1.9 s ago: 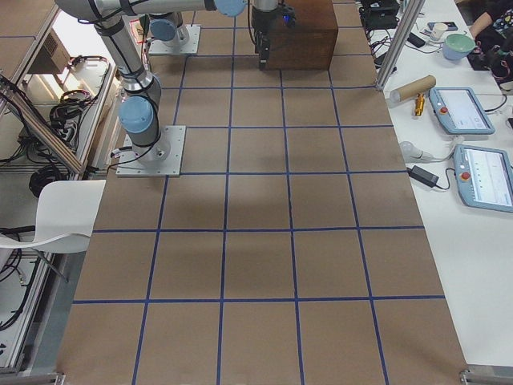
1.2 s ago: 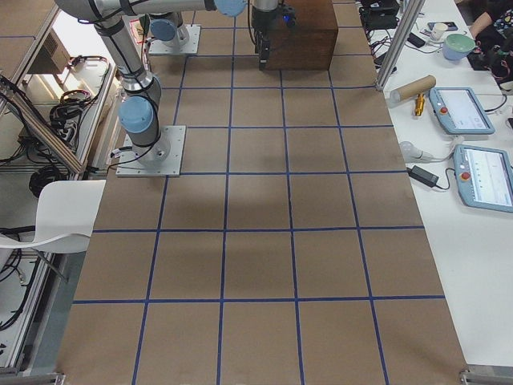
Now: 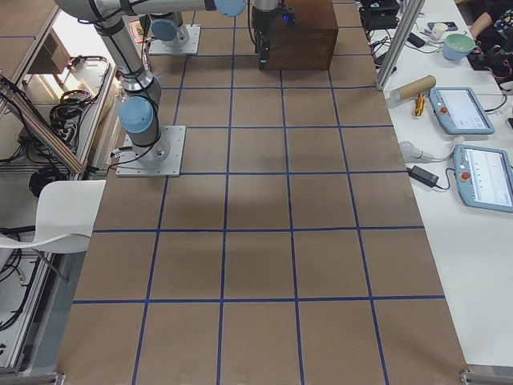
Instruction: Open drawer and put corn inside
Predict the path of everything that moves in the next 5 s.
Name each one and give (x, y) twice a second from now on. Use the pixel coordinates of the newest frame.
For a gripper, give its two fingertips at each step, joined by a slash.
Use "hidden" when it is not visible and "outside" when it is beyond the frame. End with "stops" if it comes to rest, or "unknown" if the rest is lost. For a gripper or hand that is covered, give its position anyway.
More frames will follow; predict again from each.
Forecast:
robot's left gripper: outside outside outside outside outside outside/(288, 2) (288, 3)/(289, 5) (288, 6)/(290, 8) (288, 10)/(290, 12) stops

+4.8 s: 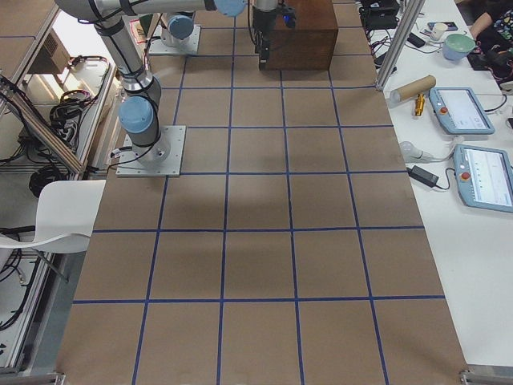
robot's left gripper: (289, 12)/(290, 14) (288, 11)/(290, 13) (286, 8)/(289, 9) (284, 4)/(287, 5) (282, 1)/(285, 2) outside outside outside outside outside outside

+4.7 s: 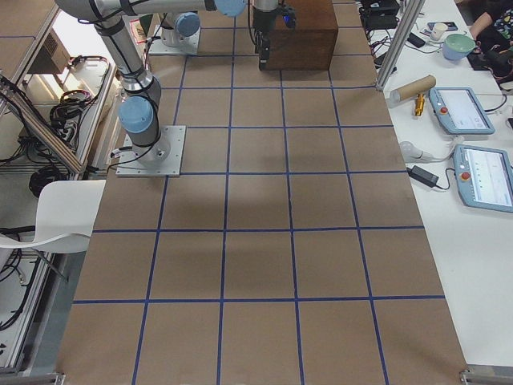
robot's left gripper: outside outside outside/(278, 4) (276, 2)/(277, 8) (277, 2)/(277, 9) (277, 6)/(277, 9) (277, 6)/(277, 9) (277, 7)/(277, 8) (278, 1)/(278, 1) outside outside

